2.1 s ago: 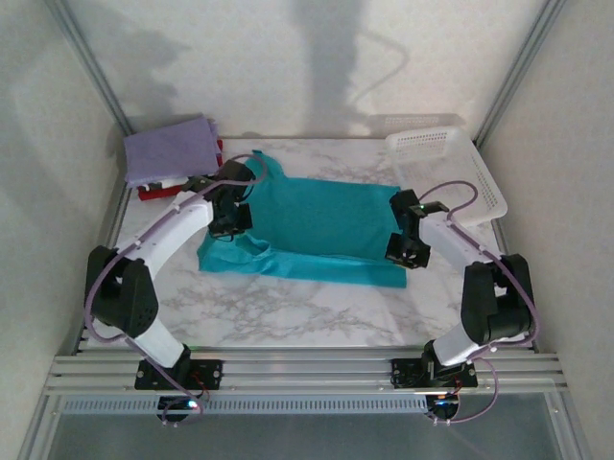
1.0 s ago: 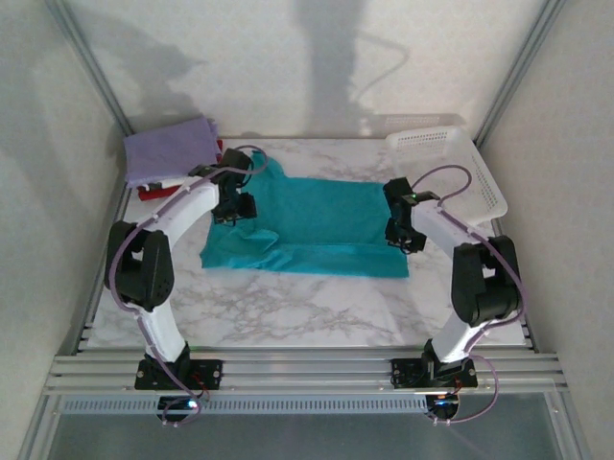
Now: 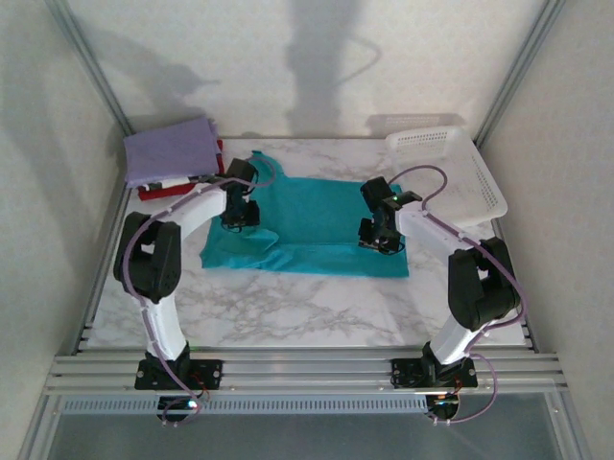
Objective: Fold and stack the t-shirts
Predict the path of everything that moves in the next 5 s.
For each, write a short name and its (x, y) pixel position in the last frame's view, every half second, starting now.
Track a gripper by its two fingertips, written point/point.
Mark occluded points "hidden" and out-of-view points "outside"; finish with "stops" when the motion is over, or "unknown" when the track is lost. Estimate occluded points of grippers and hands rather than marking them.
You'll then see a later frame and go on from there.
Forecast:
robot's left gripper: (243, 223)/(254, 222) (246, 225)/(255, 225) (247, 223)/(249, 223) (240, 216)/(240, 216) (236, 204)/(241, 203) (243, 206)/(249, 204) (244, 215)/(250, 214) (244, 214)/(247, 214) (246, 215)/(248, 214) (243, 212)/(243, 212) (239, 206)/(243, 205)

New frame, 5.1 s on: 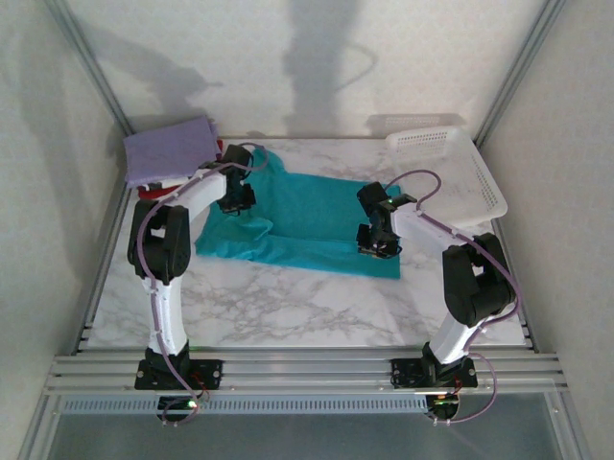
robot's left gripper: (240, 207)/(244, 206) (245, 212)/(252, 211) (247, 217)/(247, 217) (243, 213)/(243, 213) (244, 213)/(244, 213) (237, 210)/(237, 210) (237, 206)/(237, 206) (240, 206)/(240, 206) (234, 198)/(236, 196) (245, 195)/(252, 192) (241, 203)/(248, 202)
robot's right gripper: (365, 252)/(373, 254) (365, 252)/(373, 254) (365, 253)/(373, 254) (364, 256)/(372, 258) (356, 265)/(363, 267) stops

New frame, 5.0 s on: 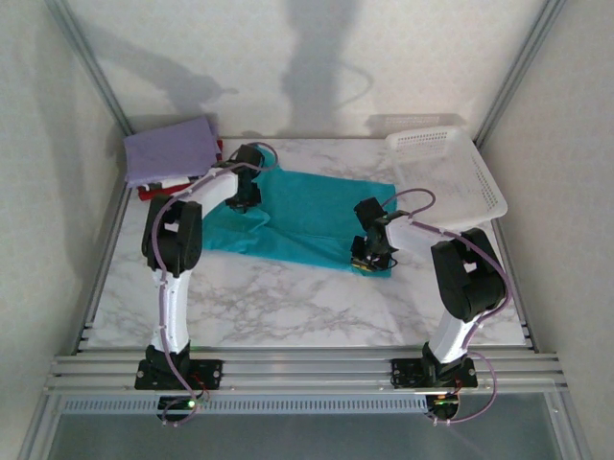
robot's left gripper: (241, 203)/(248, 202) (240, 200)/(247, 199) (243, 202)/(243, 202) (235, 197)/(235, 197) (239, 193)/(239, 193) (244, 188)/(244, 188) (237, 192)/(237, 192) (221, 176)/(229, 168) (264, 210)/(264, 210) (257, 211)/(258, 211) (236, 199)/(243, 196)
robot's right gripper: (358, 266)/(363, 268) (358, 266)/(363, 268) (358, 267)/(363, 269) (358, 268)/(363, 269) (358, 267)/(363, 269) (358, 267)/(363, 269) (358, 267)/(363, 269) (357, 265)/(366, 268) (366, 261)/(373, 263) (384, 255)/(386, 256) (384, 245)/(390, 247)

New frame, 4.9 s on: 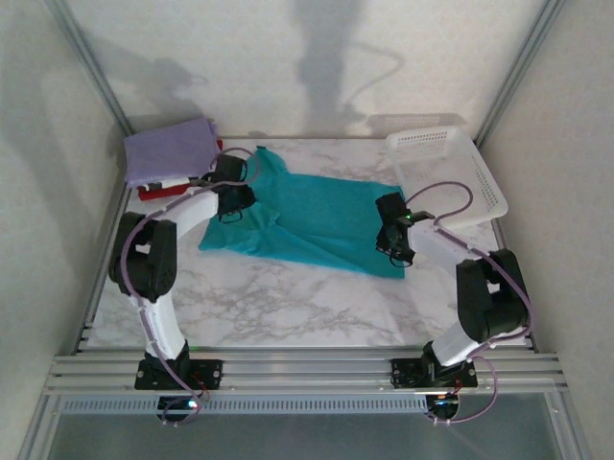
teal t-shirt: (300, 218) (299, 219) (297, 230) (295, 246) (294, 247) (289, 256) (284, 265) stops
robot's left gripper: (241, 201)/(247, 199) (229, 234)/(235, 232) (221, 250)/(226, 248) (230, 246)/(234, 244) (238, 245)/(238, 245) (228, 260)/(228, 260) (211, 209)/(224, 203) (224, 195)/(238, 190) (233, 195)/(244, 191) (234, 196)/(249, 190) (240, 191)/(244, 190)
robot's right gripper: (389, 249)/(395, 251) (362, 253)/(366, 255) (359, 270)/(364, 273) (365, 283)/(370, 285) (356, 273)/(357, 273) (350, 291)/(350, 292) (358, 254)/(368, 258) (371, 229)/(381, 231) (376, 224)/(386, 226) (377, 220)/(389, 222) (377, 219)/(388, 221)

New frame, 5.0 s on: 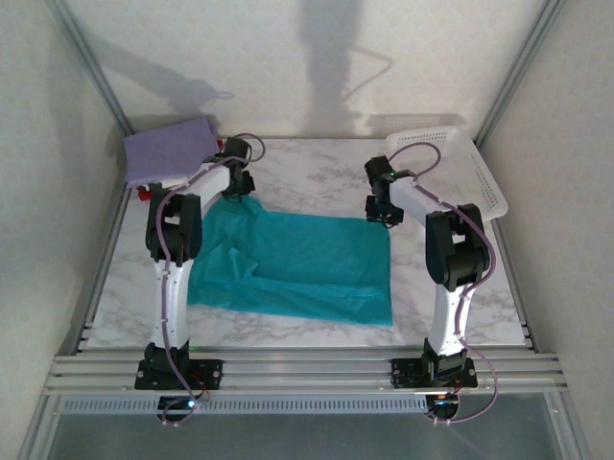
teal t-shirt: (284, 263) (284, 262) (285, 261) (284, 265) (282, 273) stops
robot's left gripper: (240, 191)/(244, 190) (242, 191)/(242, 191) (237, 184)/(237, 184) (227, 188)/(227, 188) (222, 212)/(222, 212) (220, 232)/(220, 232) (222, 233)/(222, 233) (223, 234)/(223, 234) (215, 257)/(227, 254) (209, 220)/(219, 216) (223, 238)/(223, 238)
robot's right gripper: (377, 219)/(388, 220) (381, 224)/(387, 225) (387, 224)/(387, 224) (386, 234)/(387, 234) (388, 254)/(389, 254) (388, 266)/(402, 269) (383, 268)/(392, 273) (384, 277)/(385, 277) (383, 261)/(392, 264) (340, 237)/(347, 239) (321, 242)/(321, 242)

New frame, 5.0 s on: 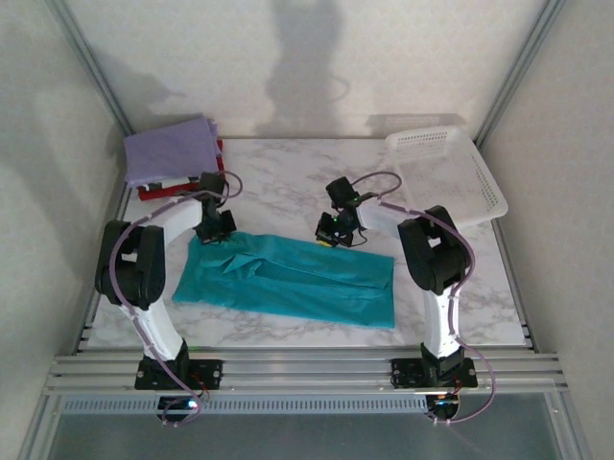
robot's left gripper: (224, 235)/(224, 235) (214, 231)/(220, 229) (200, 218)/(207, 215) (201, 224)/(207, 221) (203, 225)/(208, 222) (204, 223)/(210, 220) stops
robot's right gripper: (321, 241)/(321, 242) (323, 241)/(324, 241) (266, 233)/(273, 234) (232, 241)/(240, 242) (231, 254)/(240, 252) (235, 261)/(241, 258) (236, 259)/(243, 256) (229, 250)/(239, 247) (237, 257)/(237, 257) (238, 271)/(242, 269) (264, 261)/(270, 259)

